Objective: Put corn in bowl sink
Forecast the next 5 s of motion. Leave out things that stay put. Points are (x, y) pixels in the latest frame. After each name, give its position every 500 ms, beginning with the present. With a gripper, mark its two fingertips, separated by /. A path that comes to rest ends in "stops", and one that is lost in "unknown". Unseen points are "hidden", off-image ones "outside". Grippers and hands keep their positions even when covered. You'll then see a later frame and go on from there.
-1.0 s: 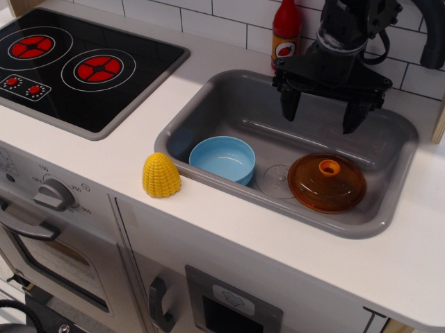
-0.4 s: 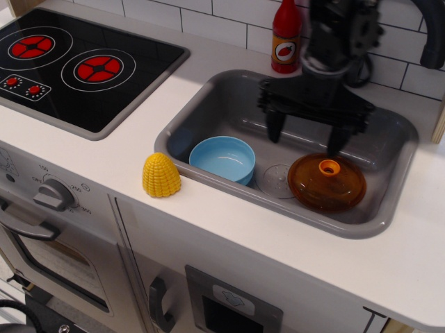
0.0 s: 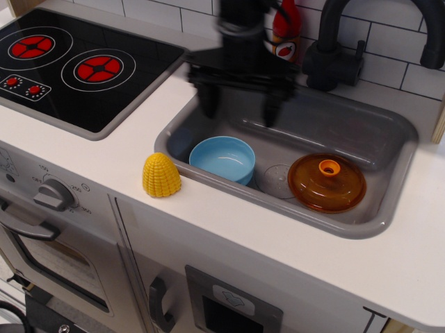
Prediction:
yellow toy corn: (161, 176) (161, 176) (161, 176) (161, 176) (161, 176) (169, 166) (183, 151) (232, 126) (250, 144) (234, 150) (220, 162)
black robot gripper: (209, 117)/(268, 127) (155, 122)/(211, 134) (121, 142)/(173, 155) (131, 158)/(182, 176) (136, 169)/(188, 187) (145, 167)/(195, 182) (159, 154)/(206, 162) (208, 133)/(254, 135) (229, 148)/(270, 153) (213, 155)/(254, 160) (199, 165)/(241, 171)

